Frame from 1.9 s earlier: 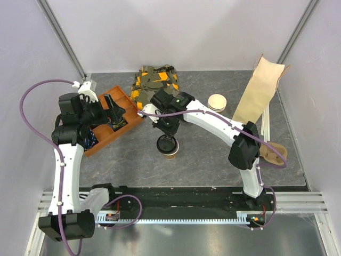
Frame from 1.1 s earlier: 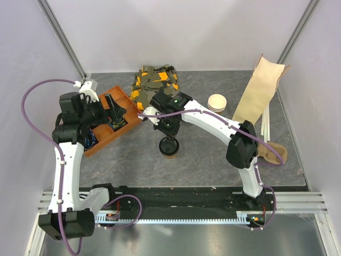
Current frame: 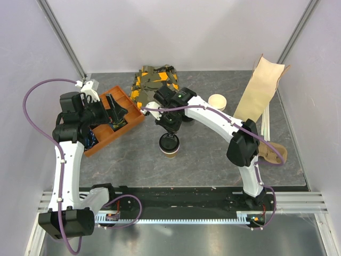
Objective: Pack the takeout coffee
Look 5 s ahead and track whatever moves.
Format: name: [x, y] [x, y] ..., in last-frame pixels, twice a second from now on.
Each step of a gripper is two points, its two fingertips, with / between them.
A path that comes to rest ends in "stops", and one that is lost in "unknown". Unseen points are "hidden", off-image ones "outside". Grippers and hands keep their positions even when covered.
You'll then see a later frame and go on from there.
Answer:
robot's left gripper: [111, 113]/[127, 111] [111, 112]/[127, 110] [111, 112]/[127, 110] [112, 112]/[127, 110] [112, 111]/[127, 110] [115, 112]/[130, 111] [149, 141]/[152, 142] [164, 147]/[165, 147] [170, 144]/[170, 144] stops
robot's right gripper: [171, 134]/[171, 134] [172, 137]/[172, 137] [175, 133]/[175, 133] [176, 132]/[176, 132] [175, 135]/[177, 131] [171, 130]/[174, 124] [180, 131]/[180, 131] [174, 137]/[174, 137] [173, 141]/[173, 141] stops

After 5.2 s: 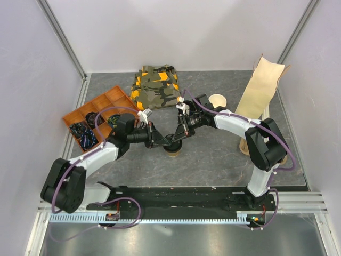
robot's left gripper: [170, 143]/[170, 143] [175, 148]/[175, 148] [174, 139]/[174, 139] [168, 137]/[168, 137] [168, 134]/[168, 134] [168, 142]/[168, 142] [171, 146]/[171, 146] [171, 146]/[171, 146] [171, 146]/[171, 146] [171, 145]/[171, 145] [168, 133]/[173, 141]
robot's right gripper: [173, 141]/[173, 141] [173, 142]/[173, 142] [173, 142]/[173, 142] [173, 142]/[173, 142] [172, 142]/[172, 142] [172, 142]/[172, 142] [172, 142]/[172, 142] [168, 136]/[168, 136] [169, 141]/[169, 141] [170, 139]/[170, 139] [171, 123]/[175, 124]

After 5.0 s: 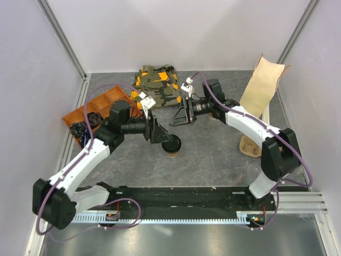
black cup lid: [172, 143] [172, 143] [172, 143] [172, 143] [172, 143] [170, 141] [166, 134] [161, 128] stops
brown paper coffee cup: [172, 147] [172, 147] [172, 147] [172, 147] [172, 147] [170, 145] [166, 138] [162, 133] [159, 131] stops
robot's left gripper: [168, 132]/[173, 138] [175, 163]/[169, 177] [152, 131]/[157, 138] [151, 144]/[153, 144] [151, 145]/[153, 144] [150, 141]/[153, 139] [150, 141]/[153, 139] [147, 140]/[149, 137] [146, 129]/[147, 128] [148, 122]/[148, 122] [153, 124]/[153, 124]
robot's right gripper: [170, 124]/[173, 125] [186, 123]/[194, 122] [187, 132]/[189, 132] [186, 144]/[187, 144] [183, 162]/[184, 162] [174, 156]/[175, 156] [175, 142]/[176, 142] [169, 133]/[170, 133] [175, 124]/[176, 125] [156, 124]/[156, 124] [157, 129]/[157, 129]

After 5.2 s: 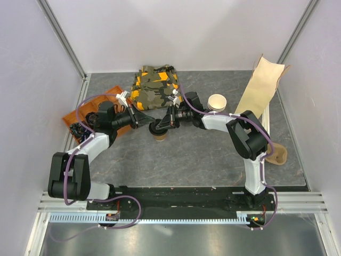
cardboard cup carrier: [263, 150] [263, 150] [263, 150] [263, 150] [263, 150] [263, 150] [263, 150] [263, 150] [263, 150] [252, 157] [213, 162]
robot's left gripper: [154, 119]/[154, 119] [154, 126]/[154, 126] [152, 123]/[152, 123] [154, 127]/[154, 127] [152, 120]/[153, 119] [143, 114]/[150, 119] [139, 124]/[147, 136] [139, 125]/[147, 136] [139, 124]/[147, 135] stops
robot's right gripper: [157, 129]/[157, 129] [158, 129]/[158, 129] [158, 128]/[158, 128] [159, 128]/[159, 128] [158, 126]/[158, 126] [173, 114]/[177, 107] [224, 161]/[231, 148] [243, 166]/[249, 156] [248, 159]/[251, 153] [244, 158]/[244, 158] [201, 167]/[201, 167]

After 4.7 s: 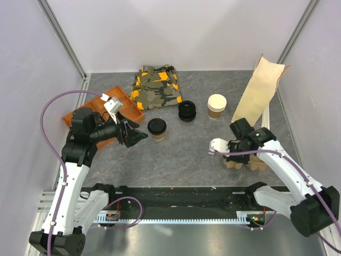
cardboard cup carrier: [246, 160] [198, 164] [190, 163] [191, 163] [191, 163] [190, 164] [190, 164] [191, 166] [191, 169] [191, 171] [190, 172]
robot's left gripper: [139, 125]/[147, 134] [137, 125]/[146, 133] [142, 132]/[149, 142] [174, 140]/[171, 157] [197, 156]/[188, 170] [201, 160]/[192, 171] [196, 161]/[190, 169] [196, 163]/[191, 169] [197, 166]/[192, 173] [197, 169]/[191, 175] [195, 170]/[190, 177]
robot's right gripper: [236, 162]/[236, 162] [190, 166]/[190, 166] [195, 181]/[189, 170] [193, 169]/[194, 146] [230, 117]/[250, 113] [245, 106]/[265, 110] [248, 96]/[269, 100] [272, 67]/[295, 68] [296, 61]/[318, 58] [298, 49]/[314, 45] [279, 59]/[290, 53]

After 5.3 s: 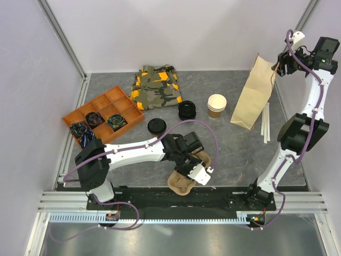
cardboard cup carrier: [189, 172] [189, 172] [191, 164] [185, 158] [173, 151] [163, 143] [162, 142] [163, 143] [167, 137] [181, 122] [197, 110]
tan paper bag: [255, 93] [257, 102] [265, 121] [254, 142] [232, 145] [215, 142] [216, 139] [214, 139] [214, 139] [213, 139] [210, 140]
robot's left gripper: [195, 170]/[189, 177] [195, 170]/[189, 177] [195, 164]/[190, 172] [190, 153]/[187, 164] [175, 138]/[175, 148] [166, 136]/[167, 146] [165, 135]/[167, 144] [167, 138]/[168, 146] [167, 133]/[168, 142] [183, 114]/[183, 125] [208, 104]/[207, 116]
robot's right gripper: [273, 68]/[282, 62] [274, 79]/[277, 76] [271, 86]/[271, 86] [260, 107]/[260, 107] [233, 110]/[233, 110] [234, 109]/[234, 109] [233, 112]/[236, 113] [222, 97]/[239, 93] [219, 108]/[224, 98] [216, 108]/[216, 108] [211, 111]/[211, 111]

